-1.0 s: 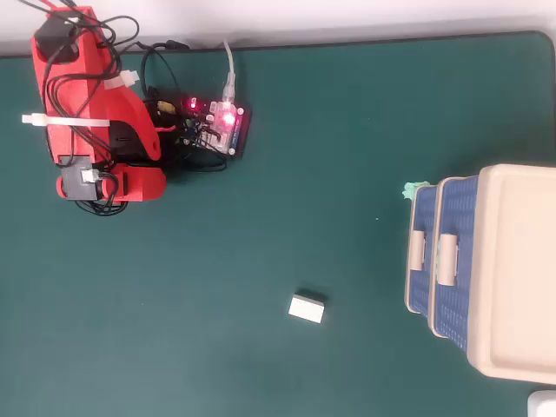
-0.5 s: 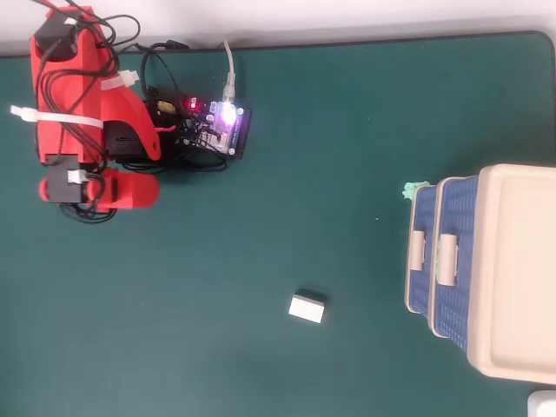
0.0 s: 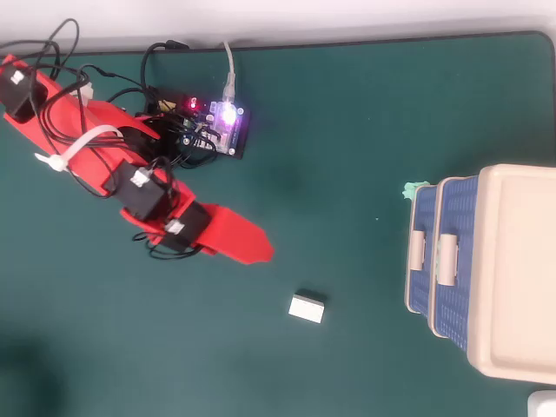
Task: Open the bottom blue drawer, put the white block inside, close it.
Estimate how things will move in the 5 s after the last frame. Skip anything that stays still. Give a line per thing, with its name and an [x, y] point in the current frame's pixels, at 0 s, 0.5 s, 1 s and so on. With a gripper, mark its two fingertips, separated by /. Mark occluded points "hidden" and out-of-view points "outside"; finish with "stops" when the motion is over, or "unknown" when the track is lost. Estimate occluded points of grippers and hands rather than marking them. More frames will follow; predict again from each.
blue drawer with beige handle: [476, 256] [476, 256] [476, 256] [476, 256] [476, 256] [443, 254] [395, 252] [385, 251] stops
red robot gripper: [272, 255]/[263, 250] [330, 251]/[320, 248] [388, 247]/[376, 246] [423, 245]/[411, 245] [422, 246]/[414, 246] [380, 248]/[373, 247] [316, 259]/[307, 256] [273, 261]/[228, 273] [297, 303]/[269, 335] [323, 310]/[298, 340] [325, 300]/[298, 330]

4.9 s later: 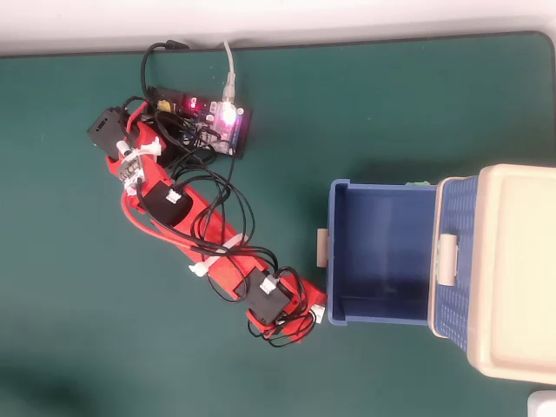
white block: [308, 309] hidden hidden [238, 307] [335, 269] [386, 253] [393, 251] [395, 249] hidden hidden hidden
blue drawer with beige handle: [387, 253] [391, 253] [394, 253] [394, 253] [394, 253] [394, 253] [394, 252] [409, 251] [461, 256] [471, 256] [476, 256]
red robot gripper: [324, 301]/[297, 331] [328, 300]/[303, 327] [328, 297]/[304, 322] [278, 299]/[255, 325] [358, 285]/[328, 288] [380, 268]/[336, 272] [313, 255]/[298, 254] [351, 244]/[342, 246] [377, 258]/[367, 258] [231, 311]/[219, 308] [147, 306]/[136, 302]

